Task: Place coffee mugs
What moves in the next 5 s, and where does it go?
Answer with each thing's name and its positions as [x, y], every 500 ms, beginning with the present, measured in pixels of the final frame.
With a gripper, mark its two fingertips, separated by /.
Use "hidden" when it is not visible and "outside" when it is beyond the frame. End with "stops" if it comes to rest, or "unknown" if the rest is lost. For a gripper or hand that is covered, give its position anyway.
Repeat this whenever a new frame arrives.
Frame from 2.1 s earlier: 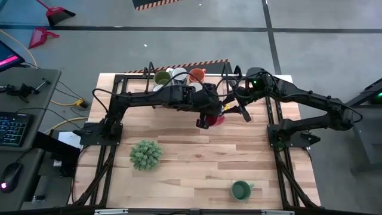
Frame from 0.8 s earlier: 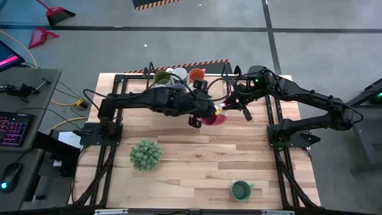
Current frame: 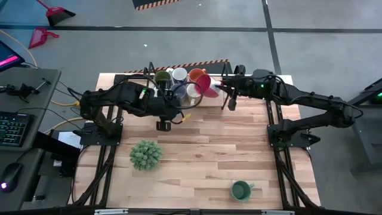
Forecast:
white mug with red interior: [208, 87] [206, 81] [213, 84] [211, 89] [208, 96] [202, 106] [195, 116] [190, 124] [185, 123] [179, 124] [176, 124]
robot's left gripper: [176, 98]/[176, 107] [174, 113]/[171, 122] [158, 133]/[154, 140] [161, 127]/[158, 135] [161, 127]/[158, 135] [159, 128]/[156, 135] [159, 127]/[156, 135] [163, 127]/[160, 135] stops
robot's right gripper: [217, 84]/[217, 83] [213, 83]/[214, 83] [218, 88]/[219, 88] [213, 99]/[214, 99] [212, 99]/[213, 99] [213, 100]/[213, 100] [204, 118]/[205, 118] [196, 127]/[196, 127] [191, 126]/[192, 126] [185, 127]/[186, 126] [184, 127]/[184, 127]

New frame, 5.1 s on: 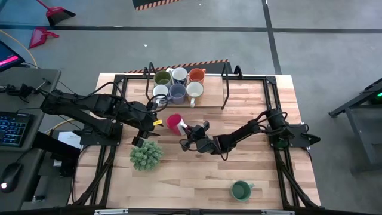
robot's left gripper: [163, 127]/[160, 134] [163, 126]/[160, 134] [163, 126]/[160, 134] [164, 125]/[161, 133] [164, 125]/[161, 133] [163, 125]/[161, 133] [163, 125]/[161, 133] [159, 130]/[156, 138] [170, 159]/[168, 168] [170, 193]/[169, 202] [142, 192]/[141, 201]
robot's right gripper: [183, 128]/[184, 127] [180, 126]/[180, 125] [177, 121]/[177, 121] [177, 124]/[177, 123] [177, 126]/[177, 125] [175, 127]/[178, 124] [173, 125]/[176, 121] [176, 87]/[179, 82] [180, 71]/[182, 65] [188, 81]/[189, 76] [171, 94]/[173, 89]

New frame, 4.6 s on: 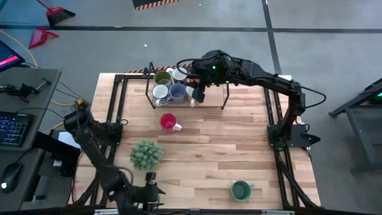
white mug with red interior: [169, 122] [169, 122] [169, 122] [169, 122] [169, 122] [169, 122] [169, 122] [169, 122] [178, 114] [189, 104] [212, 92]
robot's left gripper: [166, 195]/[165, 204] [139, 189]/[138, 198] [139, 175]/[137, 182] [138, 163]/[136, 171] [138, 161]/[136, 169] stops
robot's right gripper: [185, 83]/[187, 78] [168, 97]/[169, 92] [164, 107]/[165, 102] [167, 126]/[168, 121] [164, 129]/[165, 125] [167, 131]/[167, 126] [166, 132]/[167, 128] [166, 131]/[166, 127] [168, 130]/[168, 130] [181, 112]/[181, 112] [204, 98]/[204, 98]

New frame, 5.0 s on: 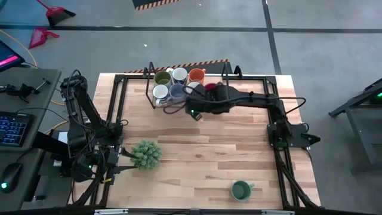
robot's left gripper: [139, 159]/[138, 167] [139, 160]/[138, 167] [142, 157]/[140, 165] [145, 156]/[144, 164] [148, 155]/[148, 162] stops
robot's right gripper: [204, 98]/[204, 98] [207, 84]/[207, 84] [205, 86]/[205, 86] [209, 89]/[209, 89] [211, 95]/[211, 95] [207, 95]/[207, 95] stops

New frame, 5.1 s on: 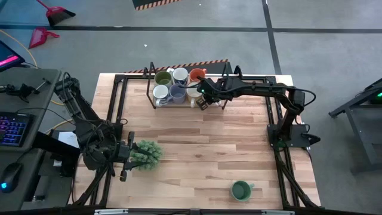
robot's left gripper: [151, 155]/[150, 163] [151, 155]/[150, 163] [151, 155]/[150, 163] [151, 155]/[150, 163] [158, 144]/[158, 151] [165, 130]/[166, 136] [170, 123]/[172, 129] [171, 119]/[173, 125] [171, 123]/[173, 128] stops
robot's right gripper: [207, 97]/[209, 96] [207, 97]/[210, 95] [207, 96]/[210, 93] [220, 112]/[223, 109] [233, 118]/[235, 115] [235, 137]/[234, 133] [235, 136]/[234, 132] [235, 137]/[234, 133] [234, 134]/[233, 130] [244, 144]/[243, 141] [244, 166]/[243, 162]

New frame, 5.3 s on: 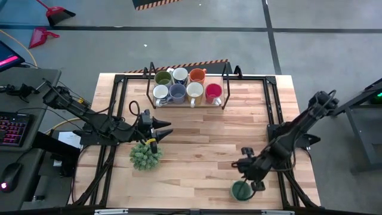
teal green mug: [241, 191] [241, 191] hidden hidden hidden [209, 157] [208, 149] [207, 136] [208, 134] [211, 135] [213, 137]
robot's left gripper: [172, 124]/[173, 130] [172, 127]/[174, 133] [172, 128]/[173, 134] [172, 131]/[173, 137] [173, 133]/[173, 140] [172, 134]/[173, 141] stops
robot's right gripper: [242, 177]/[241, 173] [238, 184]/[237, 180] [234, 186]/[233, 182] [230, 183]/[230, 179] [224, 177]/[224, 177] [213, 161]/[213, 161] [217, 139]/[217, 139] [204, 126]/[204, 126] [206, 137]/[206, 137] [207, 135]/[207, 135] [209, 134]/[209, 134]

